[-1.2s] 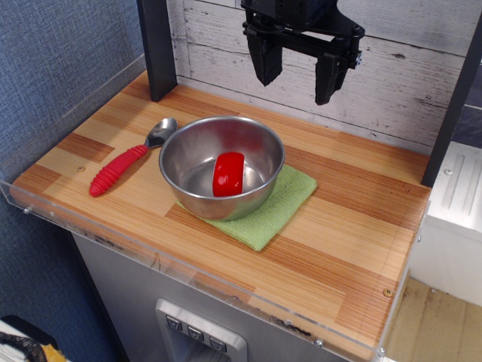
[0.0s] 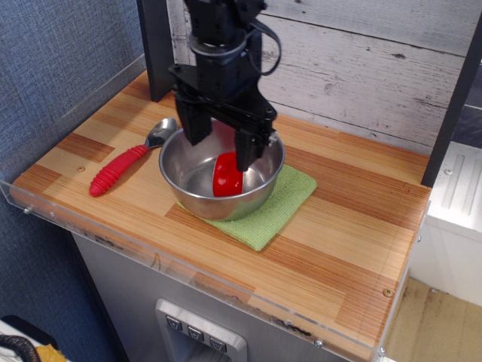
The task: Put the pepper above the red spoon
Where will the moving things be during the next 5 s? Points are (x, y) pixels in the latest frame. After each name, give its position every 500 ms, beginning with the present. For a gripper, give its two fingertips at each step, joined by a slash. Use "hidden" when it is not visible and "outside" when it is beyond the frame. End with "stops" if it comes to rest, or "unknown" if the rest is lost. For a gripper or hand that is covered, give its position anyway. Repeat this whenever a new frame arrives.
red toy pepper: (228, 175) (228, 175) (226, 176) (221, 175) (216, 146) (204, 95) (191, 75) (181, 101) (189, 115) (196, 115) (202, 115)
black robot gripper: (195, 143)/(242, 170) (195, 167)/(245, 187) (196, 184)/(243, 199) (198, 188)/(237, 198) (197, 159)/(230, 170) (186, 106)/(213, 118) (173, 86)/(198, 98) (162, 113)/(191, 123) (170, 126)/(200, 134) (172, 123)/(206, 133) (174, 120)/(213, 131)

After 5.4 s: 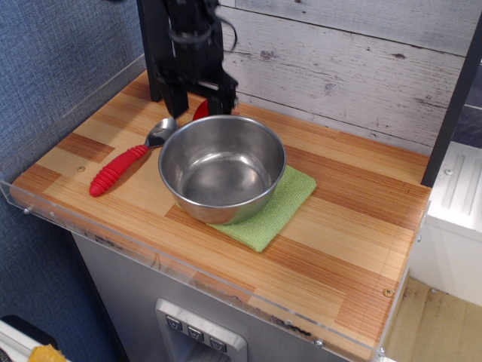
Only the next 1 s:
black robot gripper: (176, 117)/(218, 130) (182, 105)/(224, 117) (187, 94)/(231, 105)

